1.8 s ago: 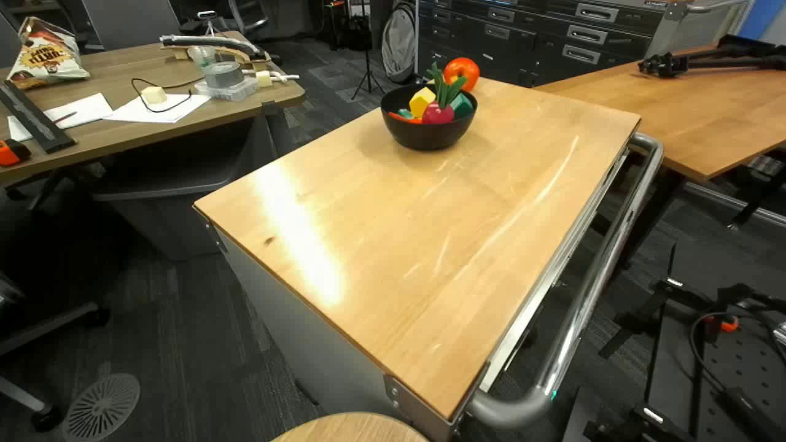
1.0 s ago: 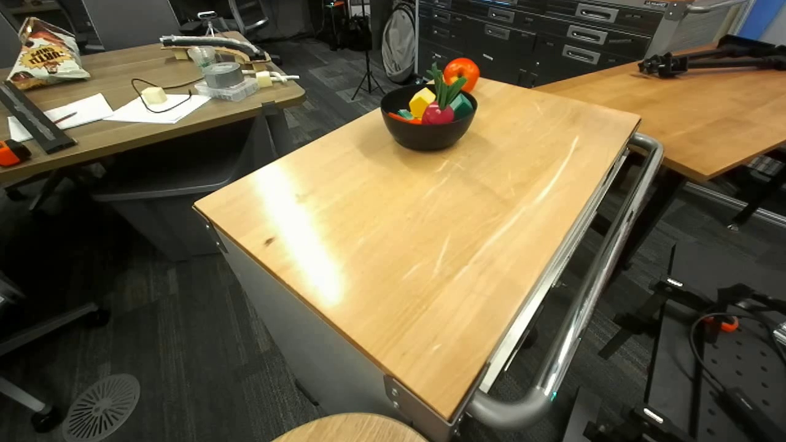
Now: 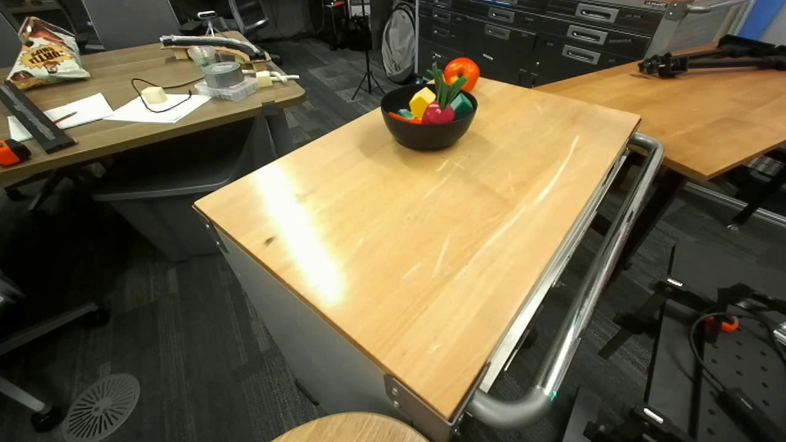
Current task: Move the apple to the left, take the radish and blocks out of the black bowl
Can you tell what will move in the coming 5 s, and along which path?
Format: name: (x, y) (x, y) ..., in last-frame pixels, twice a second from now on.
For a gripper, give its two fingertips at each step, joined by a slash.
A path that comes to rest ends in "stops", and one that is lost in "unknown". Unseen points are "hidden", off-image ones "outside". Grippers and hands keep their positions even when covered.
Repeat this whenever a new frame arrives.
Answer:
gripper: outside outside outside outside outside/(504, 2) (502, 20)/(463, 34) (499, 27)/(461, 41) (486, 49)/(447, 62) (483, 42)/(444, 54) (488, 54)/(450, 65) (491, 74)/(454, 80)

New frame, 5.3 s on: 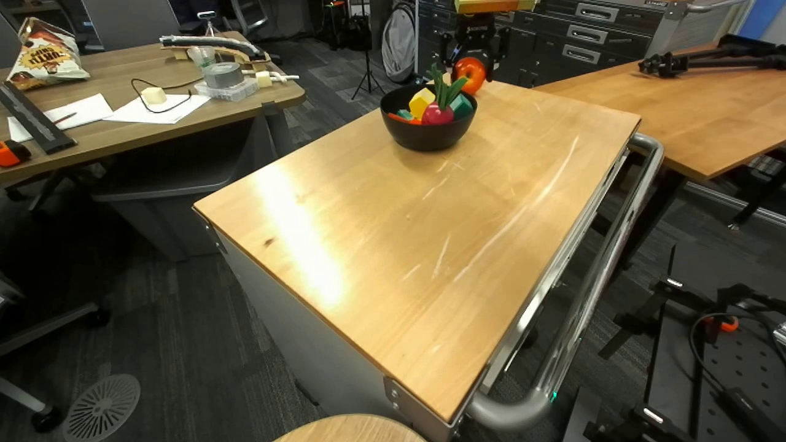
red apple: (468, 75) (463, 69) (436, 23) (431, 17) (434, 32) (422, 75) (384, 94) (345, 114) (330, 114) (341, 146) (311, 155)
gripper: (488, 83)/(455, 87) (483, 80)/(452, 81) (461, 29)/(428, 33) (444, 5)/(413, 20) (457, 30)/(440, 51) (447, 76)/(439, 100) (401, 96)/(391, 129) (372, 110)/(356, 144) (360, 105)/(340, 134) (375, 139)/(356, 167) (346, 152)/(318, 175)

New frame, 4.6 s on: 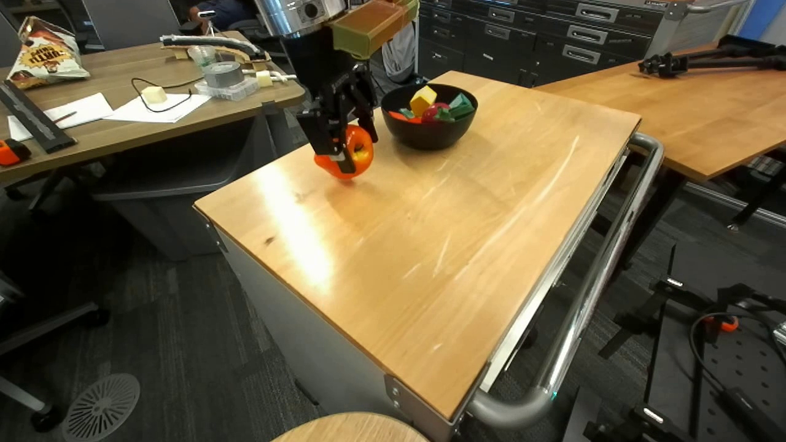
red apple: (344, 152) (302, 156) (278, 158) (278, 157) (289, 155) (309, 153) (312, 157) (306, 153) stops
gripper: (371, 144)/(351, 172) (341, 153)/(312, 175) (303, 170)/(272, 194) (303, 163)/(273, 187) (311, 147)/(283, 172) (334, 151)/(307, 175) (342, 148)/(306, 178) (366, 95)/(326, 126) outside/(417, 18) outside/(419, 28) outside/(475, 8)

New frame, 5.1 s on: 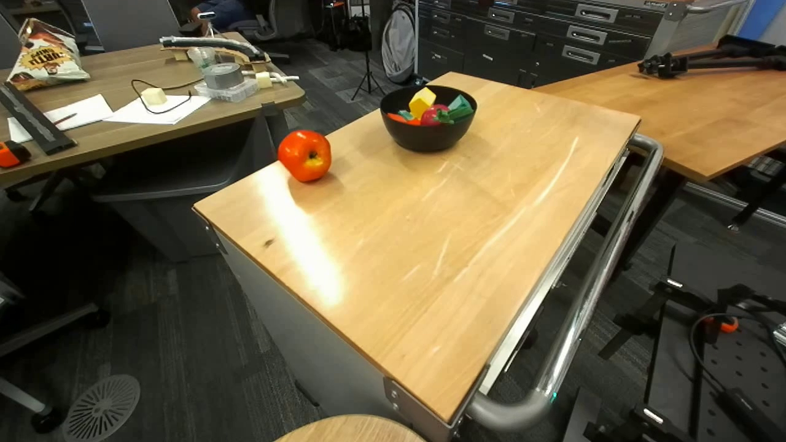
toy radish with green leaves: (442, 114) (442, 114) (442, 114) (442, 114) (442, 114) (443, 114) (447, 114) (456, 114) (448, 110) (447, 74) (473, 52)
gripper: outside/(487, 6) outside/(477, 22) (482, 47)/(469, 54) (479, 60)/(463, 65) (461, 84)/(432, 87) (445, 103)/(409, 109) (463, 117)/(427, 123) (465, 127)/(442, 131) (454, 125)/(437, 128) (454, 83)/(439, 84) (492, 28)/(476, 28)

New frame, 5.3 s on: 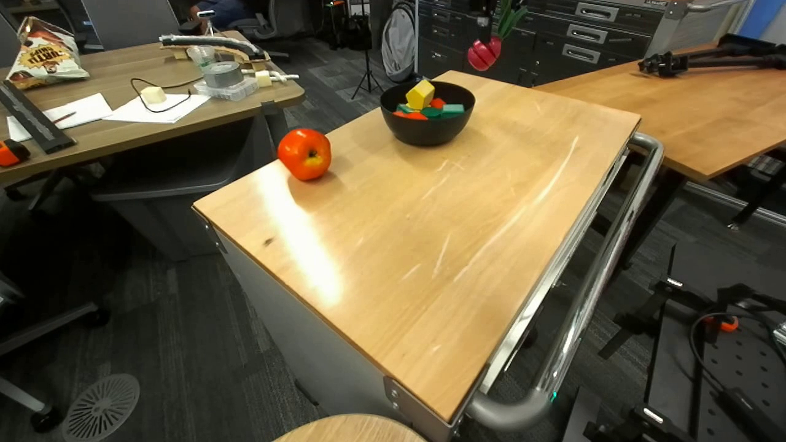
toy radish with green leaves: (490, 43) (491, 86) (490, 89) stops
yellow block: (420, 95) (420, 95) (420, 95) (420, 95) (420, 95) (420, 95) (420, 95) (420, 95) (421, 89) (416, 68) (401, 67)
gripper: (502, 44)/(486, 46) (501, 84)/(487, 91) (512, 67)/(483, 83) (481, 20)/(447, 30) (463, 23)/(431, 33) (449, 37)/(419, 49) (441, 66)/(414, 82) (439, 92)/(421, 106) (436, 97)/(424, 106) (439, 65)/(426, 75) (420, 64)/(405, 78)

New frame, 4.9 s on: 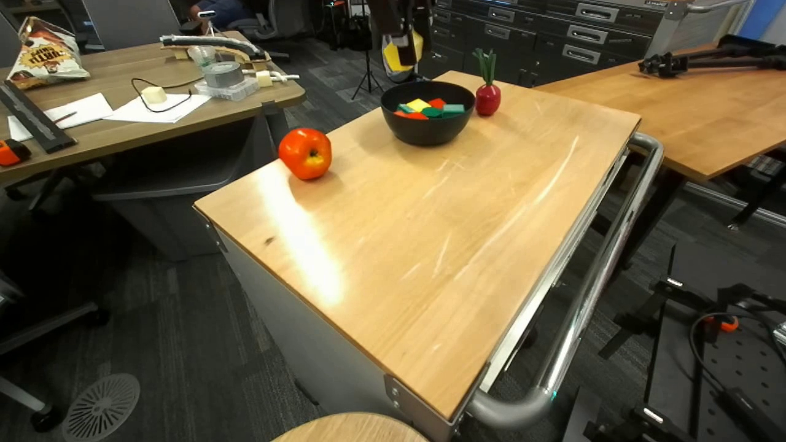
yellow block: (403, 52) (395, 111) (383, 157) (386, 171) stops
gripper: (425, 52)/(411, 65) (416, 116)/(399, 132) (404, 161)/(387, 177) (398, 160)/(377, 178) (408, 100)/(370, 126) (410, 103)/(372, 130) (391, 61)/(359, 94) (431, 65)/(397, 86) (445, 58)/(413, 83) (457, 31)/(430, 55) (448, 76)/(425, 95)

